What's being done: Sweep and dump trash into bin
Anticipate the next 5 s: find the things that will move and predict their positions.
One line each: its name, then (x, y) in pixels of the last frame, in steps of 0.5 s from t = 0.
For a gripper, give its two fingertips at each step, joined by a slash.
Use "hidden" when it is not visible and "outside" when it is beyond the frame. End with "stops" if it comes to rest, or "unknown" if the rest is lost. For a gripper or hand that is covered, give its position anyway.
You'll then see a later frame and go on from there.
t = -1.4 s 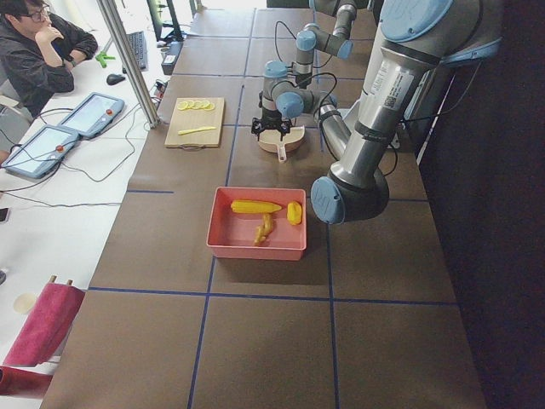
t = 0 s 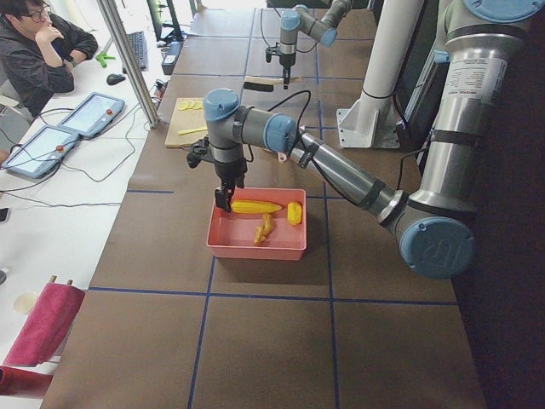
wooden hand brush with black bristles: (267, 84) (266, 66) (264, 48) (268, 43) (273, 42) (276, 42) stops
robot's left gripper: (229, 210)/(241, 188) (232, 254)/(239, 227) (236, 270)/(243, 241) (237, 271)/(244, 241) (236, 269)/(244, 240) (236, 269)/(244, 240) (236, 269)/(244, 239) (236, 268)/(244, 239) (240, 275)/(247, 245) (249, 288)/(253, 257) (251, 293)/(255, 263)
robot's right gripper: (286, 88)/(286, 85) (281, 69)/(280, 66) (280, 48)/(279, 45) (288, 40)/(287, 38) (291, 43)/(290, 40) (292, 44)/(292, 42) (293, 45)/(293, 42) (292, 44)/(291, 37) (284, 29)/(282, 21) (274, 1)/outside outside

